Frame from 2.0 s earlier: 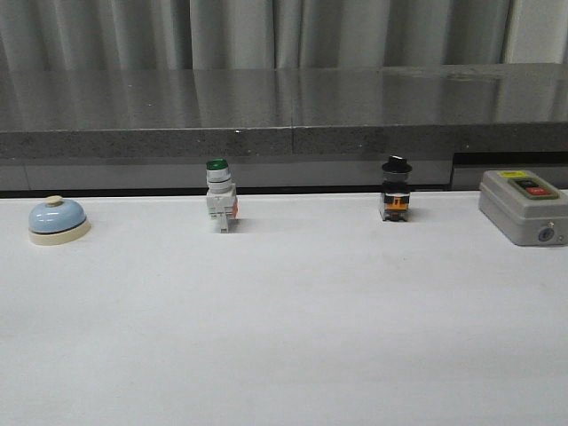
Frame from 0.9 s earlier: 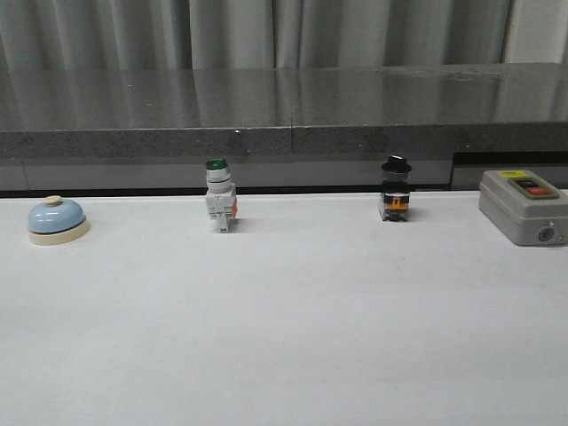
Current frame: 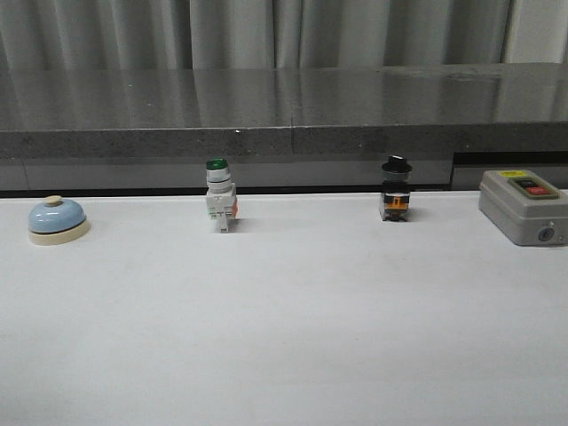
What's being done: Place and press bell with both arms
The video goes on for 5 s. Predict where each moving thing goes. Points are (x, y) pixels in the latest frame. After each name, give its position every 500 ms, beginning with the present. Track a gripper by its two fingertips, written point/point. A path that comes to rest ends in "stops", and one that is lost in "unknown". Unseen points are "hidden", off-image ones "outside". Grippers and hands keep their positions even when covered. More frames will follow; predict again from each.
blue bell with cream base: (59, 221) (59, 221) (59, 221) (59, 221) (59, 221) (66, 211) (104, 161) (150, 118) (281, 219) (279, 269) (279, 280)
robot's left gripper: outside outside outside/(19, 136) (1, 186)/(61, 181) (26, 229)/(83, 223) (38, 230)/(79, 225) (37, 190)/(78, 185) (133, 123)/(175, 121) (262, 219)/(308, 229) (262, 258)/(314, 273) (280, 221)/(301, 225)

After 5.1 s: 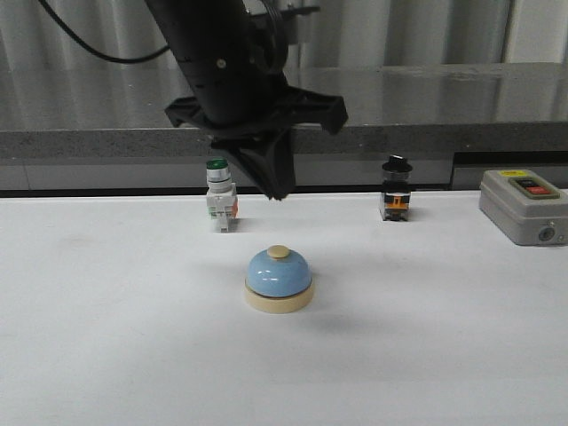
robot's left gripper: (283, 199)/(289, 200) (150, 88)/(150, 88) outside outside outside outside outside stops

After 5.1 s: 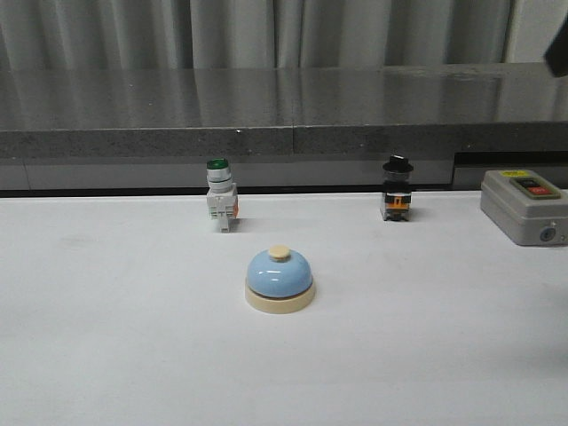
robot's right gripper: outside (368, 135)/(368, 135) (281, 218)/(281, 218) (281, 262)/(281, 262) (323, 169)/(323, 169) (491, 158)/(491, 158) outside outside outside outside outside

